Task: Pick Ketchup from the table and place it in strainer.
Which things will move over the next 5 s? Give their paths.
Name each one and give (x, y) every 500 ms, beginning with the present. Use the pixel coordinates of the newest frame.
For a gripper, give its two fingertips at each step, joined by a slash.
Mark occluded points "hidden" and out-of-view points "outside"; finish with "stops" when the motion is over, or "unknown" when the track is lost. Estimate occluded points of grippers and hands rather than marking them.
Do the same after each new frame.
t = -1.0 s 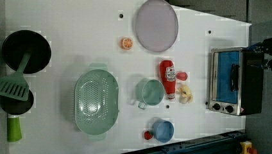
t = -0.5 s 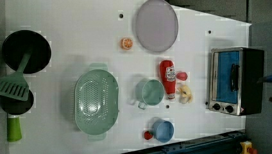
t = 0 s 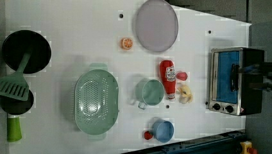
red ketchup bottle: (168, 78) (168, 78) (168, 78) (168, 78) (168, 78) (171, 77) (191, 75) (192, 77) (163, 90) (131, 100) (112, 102)
black two-finger gripper: (239, 71)/(249, 86) (227, 61)/(231, 75) (208, 71)/(215, 79) (180, 76)/(189, 81) (167, 82)/(177, 83) (167, 80)/(177, 81) (187, 79)/(198, 81) (187, 83)/(200, 85) (158, 97)/(172, 99) (125, 107)/(140, 108) (105, 106)/(119, 108)

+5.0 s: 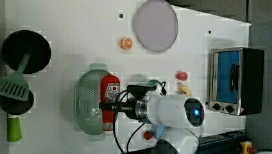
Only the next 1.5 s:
red ketchup bottle: (110, 103) (94, 101) stops
black two-finger gripper: (104, 106)/(118, 108) (106, 100)/(124, 104) (132, 95)/(149, 102) (190, 72)/(206, 86)

